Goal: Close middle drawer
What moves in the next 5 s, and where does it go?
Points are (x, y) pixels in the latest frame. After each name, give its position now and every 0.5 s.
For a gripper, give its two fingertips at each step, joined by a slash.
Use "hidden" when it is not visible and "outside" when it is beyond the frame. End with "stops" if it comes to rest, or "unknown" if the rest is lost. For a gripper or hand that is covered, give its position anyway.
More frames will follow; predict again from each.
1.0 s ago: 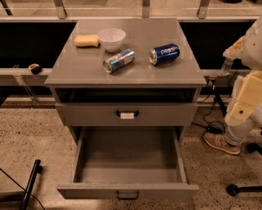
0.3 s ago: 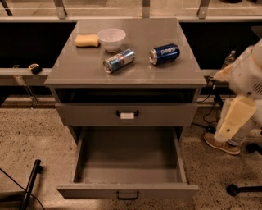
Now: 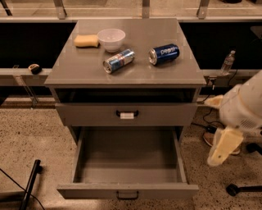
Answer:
robot gripper: (205, 102)/(211, 164) (195, 113)/(199, 172) (178, 124)/(181, 180) (171, 137)/(174, 191) (164, 150)/(167, 203) (160, 163)/(163, 208) (160, 177)/(162, 205) (161, 191)/(161, 201) (160, 196)/(160, 200) (157, 194)/(157, 198) (154, 192)/(154, 195)

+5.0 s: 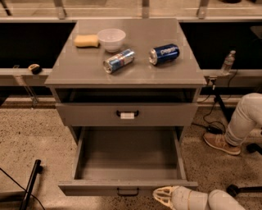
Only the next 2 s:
gray drawer with black handle: (128, 161) (128, 155) (128, 146) (128, 138) (128, 132)
robot gripper: (154, 192)/(154, 195) (152, 182)/(152, 185) (152, 166)/(151, 169) (151, 152)/(151, 155) (151, 138)/(151, 141)

